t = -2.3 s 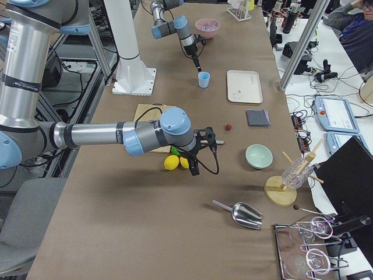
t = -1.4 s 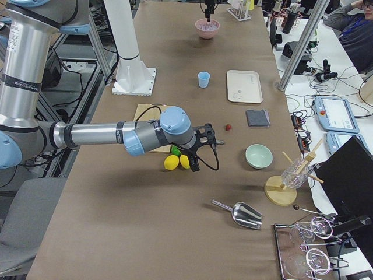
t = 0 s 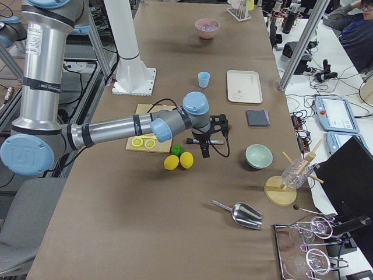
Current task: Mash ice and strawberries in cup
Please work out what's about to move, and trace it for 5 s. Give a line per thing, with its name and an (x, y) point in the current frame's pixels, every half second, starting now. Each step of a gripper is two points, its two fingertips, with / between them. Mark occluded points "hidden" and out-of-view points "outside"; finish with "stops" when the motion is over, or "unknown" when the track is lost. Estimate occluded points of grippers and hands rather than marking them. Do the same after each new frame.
red strawberry: (228, 127) (228, 127) (228, 127) (228, 127) (228, 127) (229, 124) (229, 119) (230, 114) (222, 93) (214, 73) hidden
robot's right gripper: (207, 135)/(210, 152) (223, 124)/(227, 139) (229, 119)/(232, 132) (228, 119)/(231, 131) (227, 121)/(230, 132) (228, 123)/(231, 134) (228, 126)/(229, 131) (229, 116)/(230, 121) (223, 92)/(224, 97) (211, 71)/(212, 75) (206, 69)/(207, 73)

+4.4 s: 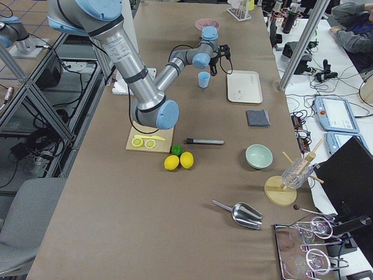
red strawberry: (214, 73) hidden hidden hidden hidden (203, 78) hidden hidden (203, 78) stops
robot's right gripper: (213, 73)/(214, 77) (206, 69)/(207, 73) (203, 66)/(205, 73) (201, 63)/(203, 74) (205, 70)/(206, 80) (215, 87)/(218, 97) (217, 106)/(221, 118) (218, 120)/(221, 131) (219, 131)/(222, 143) (219, 132)/(219, 144) (218, 135)/(218, 147)

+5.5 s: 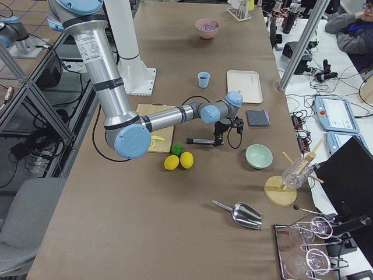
steel muddler with black tip: (205, 142) (205, 142) (207, 135) (209, 128) (210, 115) (210, 94) (210, 74) (208, 67) (206, 62) (204, 58) (206, 61)
robot's right gripper: (215, 136)/(214, 146) (213, 139)/(213, 148) (213, 139)/(213, 145) (216, 132)/(216, 136) (219, 114)/(219, 118) (218, 88)/(220, 91) (216, 67)/(219, 71) (213, 58)/(216, 60) (206, 52)/(209, 54) (207, 49)/(210, 51) (209, 52)/(212, 55)

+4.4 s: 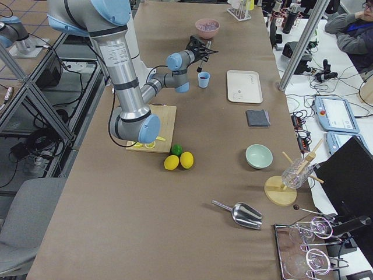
steel muddler with black tip: (204, 57) (206, 61) (207, 63) (207, 64) (207, 64) (207, 64) (207, 62) (204, 55) (201, 61) (198, 76) (194, 92)
robot's right gripper: (205, 50)/(209, 53) (209, 51)/(212, 53) (208, 58)/(211, 61) (209, 52)/(212, 54) (208, 47)/(211, 49) (209, 58)/(212, 60) (209, 55)/(212, 57) (209, 44)/(212, 47) (209, 49)/(211, 53) (206, 72)/(206, 76) (202, 93)/(202, 96)

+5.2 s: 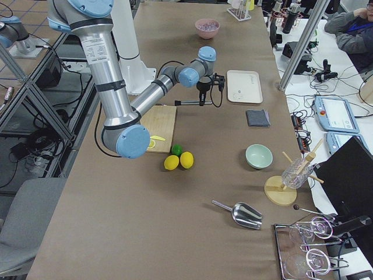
steel muddler with black tip: (194, 103) (203, 123) (206, 133) (204, 136) (203, 138) stops
robot's right gripper: (202, 103)/(202, 106) (211, 125)/(211, 128) (216, 133)/(216, 137) (212, 136)/(212, 140) (211, 138)/(211, 142) (211, 137)/(212, 142) (212, 131)/(213, 142) (217, 126)/(219, 138) (225, 120)/(227, 132) (227, 124)/(230, 137) (209, 156)/(213, 174)

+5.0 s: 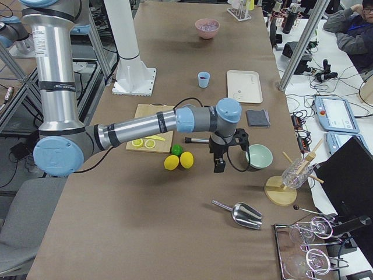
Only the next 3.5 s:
robot's right gripper: (212, 153)/(216, 171) (188, 173)/(190, 193) (186, 175)/(186, 196) (185, 180)/(184, 201) (186, 182)/(186, 203) (186, 183)/(186, 204) (187, 182)/(187, 202) (187, 180)/(187, 201)

